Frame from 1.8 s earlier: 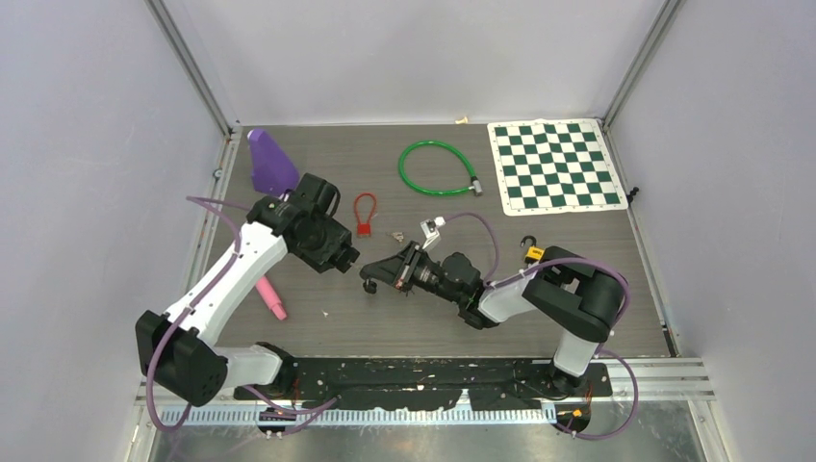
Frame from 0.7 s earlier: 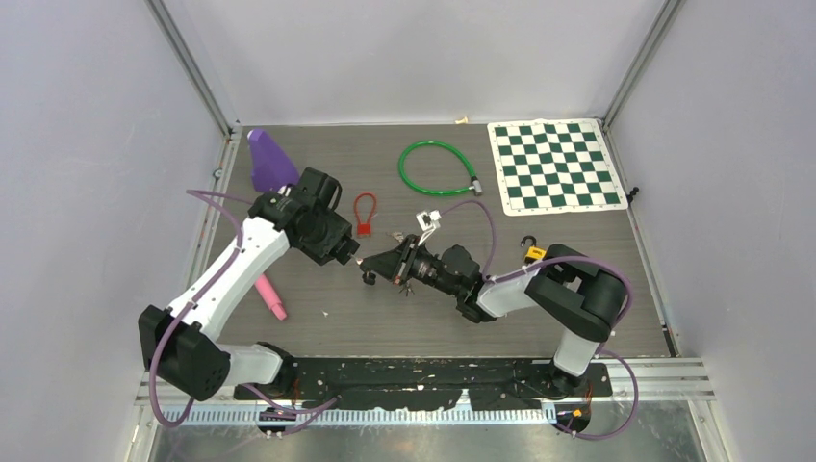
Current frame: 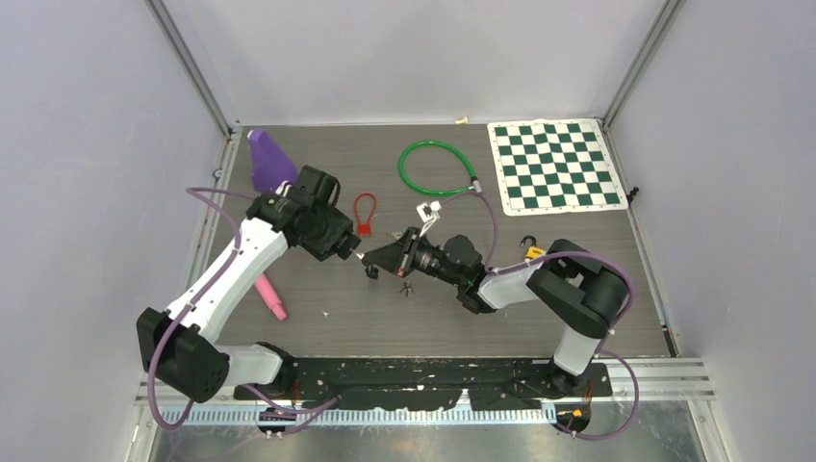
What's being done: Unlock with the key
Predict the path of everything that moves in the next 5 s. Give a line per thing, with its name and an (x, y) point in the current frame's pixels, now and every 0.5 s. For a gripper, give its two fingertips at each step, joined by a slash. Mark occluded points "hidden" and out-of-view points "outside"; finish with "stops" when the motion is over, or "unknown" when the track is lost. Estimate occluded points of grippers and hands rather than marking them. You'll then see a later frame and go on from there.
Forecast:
black padlock: (343, 244) (340, 241) (355, 257) (369, 268) (381, 277) (377, 276) (349, 267) (328, 269) (331, 281) stops
black-headed keys on a ring: (367, 263) (367, 259) (379, 277) (391, 286) (403, 291) (398, 292) (395, 291) (405, 287) (414, 283) (416, 279) (411, 274)
robot's left gripper: (336, 250)/(350, 232) (334, 248)/(348, 229) (342, 261)/(357, 245) (363, 280)/(378, 265) (373, 286)/(388, 272) (370, 285)/(386, 271) (357, 276)/(372, 260) (314, 266)/(325, 248) (326, 295)/(340, 277) (322, 285)/(346, 254) (361, 248)/(377, 241)
robot's right gripper: (366, 253)/(367, 253) (364, 249)/(364, 249) (375, 264)/(376, 264) (396, 281)/(396, 281) (406, 285)/(406, 284) (402, 285)/(403, 285) (393, 280)/(394, 280) (406, 285)/(406, 285) (416, 275)/(417, 275) (422, 267)/(422, 267) (411, 262)/(412, 262)

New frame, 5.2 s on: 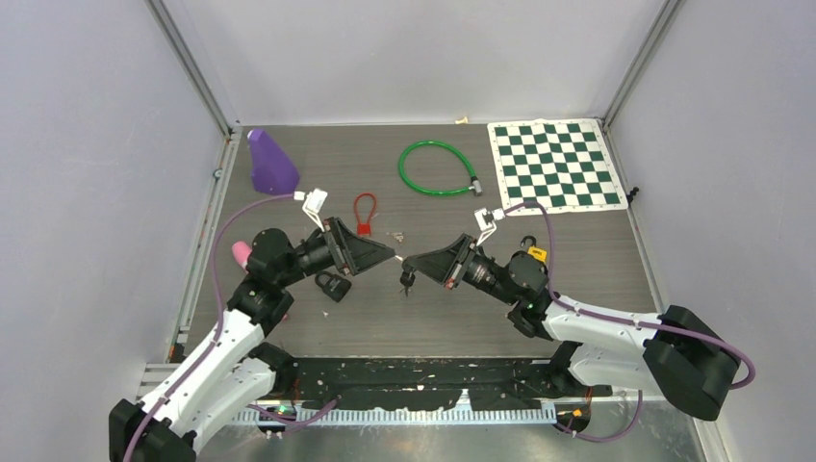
black padlock: (334, 286) (334, 286) (334, 286) (334, 286) (334, 286) (334, 286) (334, 286) (334, 286) (334, 286) (331, 281) (319, 264)
black-headed keys on a ring: (407, 271) (408, 269) (405, 272) (402, 275) (401, 276) (401, 276) (402, 276) (403, 280) (405, 283) (399, 286) (380, 300)
robot's left gripper: (384, 245)/(392, 248) (393, 244)/(397, 247) (394, 240)/(395, 240) (395, 247)/(395, 247) (396, 248)/(396, 248) (394, 246)/(394, 247) (320, 265)/(349, 246) (300, 295)/(323, 277) (317, 292)/(338, 272) (324, 292)/(339, 278) (317, 276)/(334, 261)
robot's right gripper: (408, 259)/(408, 259) (408, 257)/(408, 257) (409, 260)/(411, 256) (411, 266)/(413, 257) (405, 271)/(405, 267) (402, 269)/(402, 269) (403, 269)/(404, 268) (405, 273)/(405, 273) (407, 276)/(407, 276) (406, 274)/(406, 274) (391, 287)/(391, 287)

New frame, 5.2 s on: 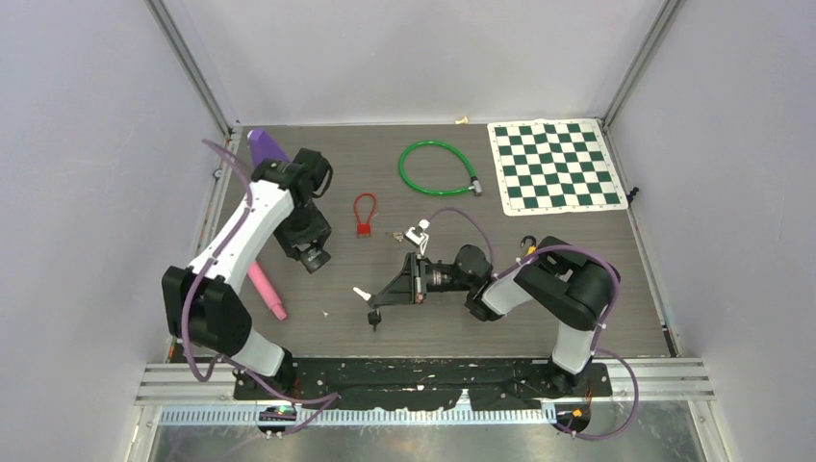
black padlock: (312, 255) (314, 251) (325, 255) (334, 258) (337, 256) (340, 255) (343, 254) (347, 254) (350, 254) stops
black-headed keys on a ring: (371, 308) (372, 302) (367, 294) (363, 287) (364, 286) (364, 285) (366, 284) (369, 284) (372, 284) (376, 281) (382, 274)
robot's left gripper: (297, 257)/(317, 245) (301, 254)/(322, 245) (318, 261)/(339, 248) (320, 260)/(341, 247) (326, 259)/(346, 246) (328, 258)/(349, 245) (332, 257)/(352, 244) (335, 258)/(355, 245) (337, 258)/(356, 244) stops
robot's right gripper: (374, 299)/(374, 299) (372, 297)/(372, 297) (365, 286)/(365, 286) (364, 281)/(364, 281) (364, 281)/(364, 281) (365, 281)/(365, 281) (368, 276)/(368, 276) (370, 277)/(370, 277) (373, 276)/(373, 276) (378, 274)/(379, 274) (382, 263)/(382, 263)

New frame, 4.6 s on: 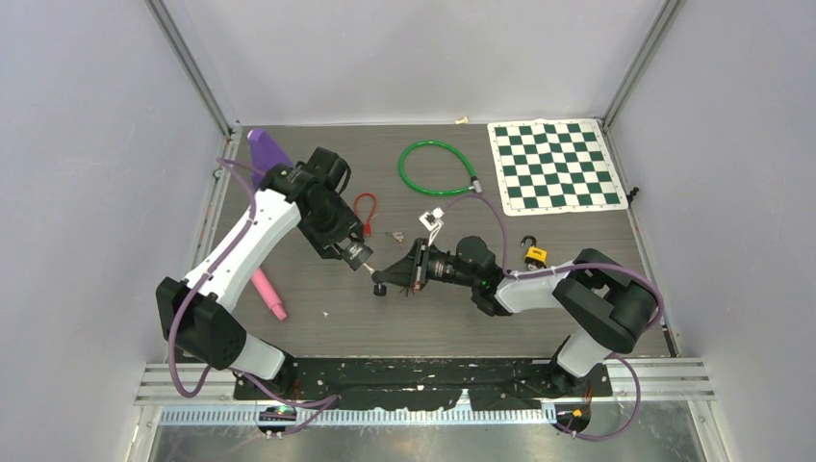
black-headed keys on a ring: (377, 281) (384, 271) (388, 266) (393, 264) (388, 267) (389, 269) (388, 268) (386, 267) (384, 264) (378, 266) (390, 274)
robot's right gripper: (379, 273)/(379, 273) (383, 260)/(383, 260) (387, 261)/(387, 261) (397, 250)/(398, 250) (389, 257)/(389, 257) (388, 258)/(389, 258) (387, 257)/(387, 257) (387, 256)/(387, 256) (383, 254)/(384, 254) (378, 260)/(379, 259) (390, 265)/(391, 264)

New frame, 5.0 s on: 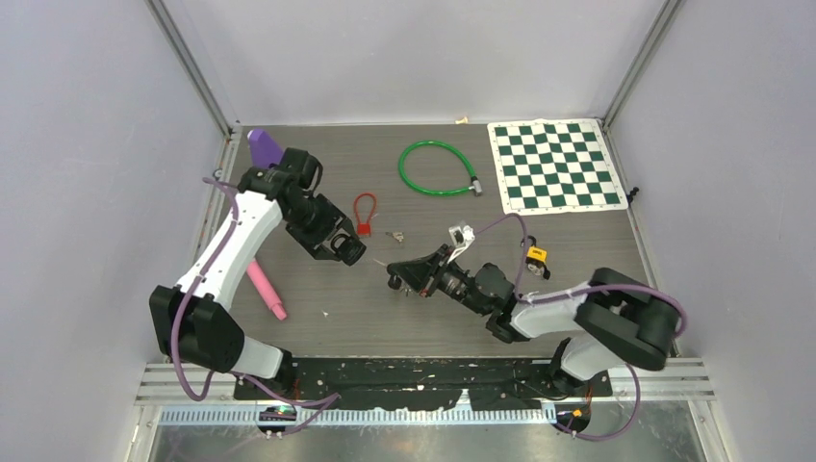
black padlock: (347, 248) (346, 259) (352, 270) (353, 269) hidden hidden hidden hidden hidden hidden hidden
black-headed keys on a ring: (391, 274) (414, 279) (433, 283) (436, 284) (441, 285) (448, 286) (449, 286) (451, 286) (454, 286) (448, 282) (421, 284)
robot's left gripper: (340, 257)/(355, 239) (335, 267)/(355, 259) (341, 273)/(361, 266) (328, 268)/(365, 259) (335, 256)/(367, 264) (359, 264)/(367, 265) (360, 264)/(384, 261) (361, 271)/(380, 271) (361, 267)/(372, 267) (346, 262)/(357, 263) (358, 275)/(367, 270)
robot's right gripper: (393, 264)/(394, 264) (425, 268)/(426, 267) (433, 274)/(434, 274) (436, 275)/(437, 275) (441, 277)/(442, 276) (448, 277)/(449, 276) (451, 279)/(452, 278) (454, 280)/(454, 280) (456, 280)/(457, 280) (450, 275)/(451, 275) (422, 275)/(423, 275)

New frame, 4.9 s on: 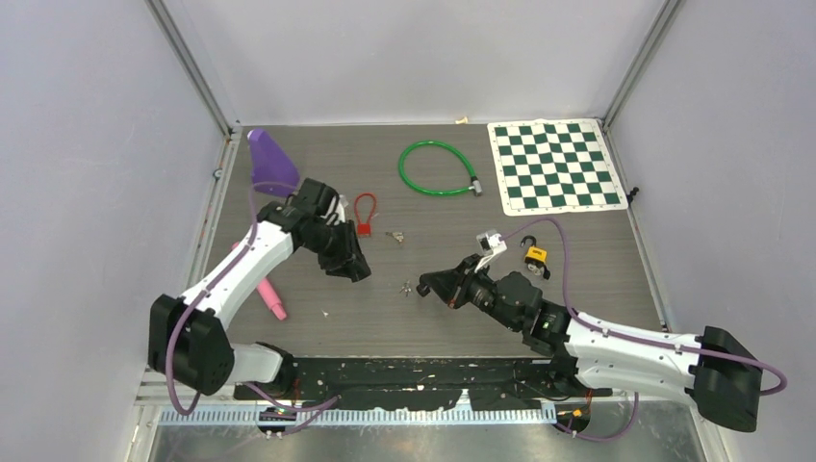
black padlock: hidden hidden hidden (377, 206) (380, 202) (382, 198) (386, 197) (388, 195) (389, 196) (388, 192) (382, 181)
black-headed keys on a ring: (423, 283) (405, 280) (402, 262) (406, 243) (407, 239) (408, 235) (410, 234) (412, 233) (414, 234) (412, 230) (405, 222)
robot's left gripper: (358, 275)/(368, 272) (368, 256)/(373, 247) (380, 228)/(383, 219) (385, 212)/(386, 203) (386, 210)/(386, 202) (391, 211)/(391, 204) (394, 209)/(393, 202) (397, 209)/(396, 202) (399, 209)/(398, 203) (399, 204)/(398, 199) (396, 195)/(394, 190)
robot's right gripper: (425, 276)/(426, 275) (403, 275)/(403, 275) (414, 242)/(415, 242) (407, 234)/(408, 234) (410, 229)/(410, 229) (413, 225)/(413, 225) (415, 222)/(415, 222) (417, 220)/(417, 220) (419, 220)/(419, 220) (416, 218)/(416, 218) (408, 211)/(408, 211)

